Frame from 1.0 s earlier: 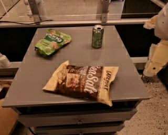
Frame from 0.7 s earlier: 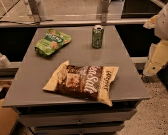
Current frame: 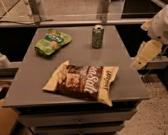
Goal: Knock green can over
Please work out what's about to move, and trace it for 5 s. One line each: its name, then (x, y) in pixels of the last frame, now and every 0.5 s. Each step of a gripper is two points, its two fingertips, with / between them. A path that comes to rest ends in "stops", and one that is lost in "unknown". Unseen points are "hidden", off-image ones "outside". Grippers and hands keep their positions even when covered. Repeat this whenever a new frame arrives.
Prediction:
robot gripper: (132, 67)/(142, 27) (125, 59)/(140, 29) (117, 55)/(134, 31) (108, 52)/(125, 34) (105, 51)/(123, 35) (99, 49)/(119, 33) (94, 46)/(116, 31) (92, 43)/(114, 28) (89, 40)/(112, 25) (86, 41)/(108, 26) (82, 41)/(103, 26)

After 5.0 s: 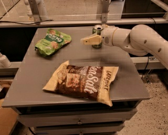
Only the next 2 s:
green soda can: (98, 37) (87, 42) (78, 49) stops
robot gripper: (82, 41)/(103, 26) (75, 43)/(94, 26) (71, 47)/(88, 27) (75, 51)/(91, 28) (82, 52)/(98, 29)

